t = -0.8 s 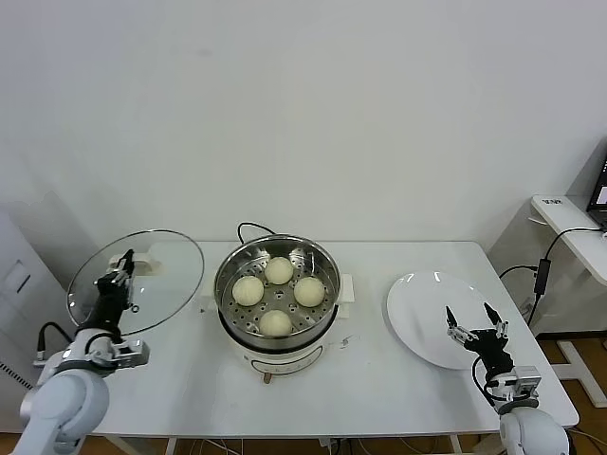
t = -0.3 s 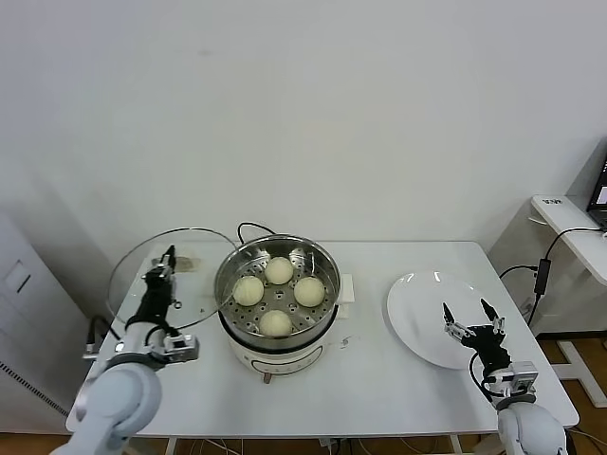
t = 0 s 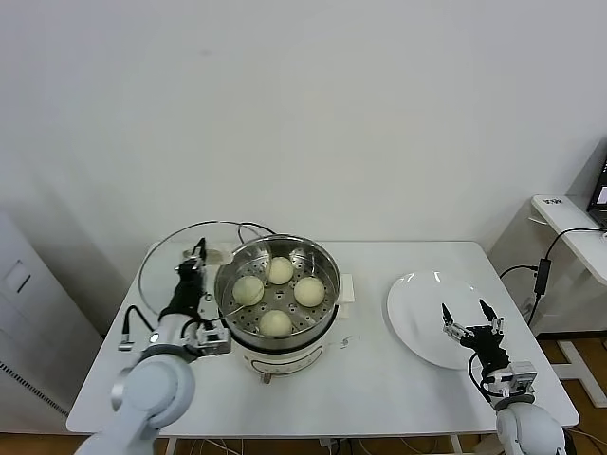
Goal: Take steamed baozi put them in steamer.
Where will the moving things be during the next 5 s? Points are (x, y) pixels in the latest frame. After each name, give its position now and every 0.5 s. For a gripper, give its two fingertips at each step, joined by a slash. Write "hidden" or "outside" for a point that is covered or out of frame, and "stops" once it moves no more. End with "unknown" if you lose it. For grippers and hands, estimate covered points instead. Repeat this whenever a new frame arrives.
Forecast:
glass lid with white handle: (205, 273) (242, 274) (256, 277) (268, 280) (276, 285) stops
robot's left gripper: (199, 242)/(199, 244) (238, 243)/(239, 245) (255, 246)/(255, 248) (269, 249)/(269, 251) (274, 253)/(274, 255) (277, 255)/(278, 257) (275, 258)/(276, 261) (267, 254)/(271, 274) (243, 230)/(271, 262) (165, 239)/(207, 249) (147, 290)/(186, 292)

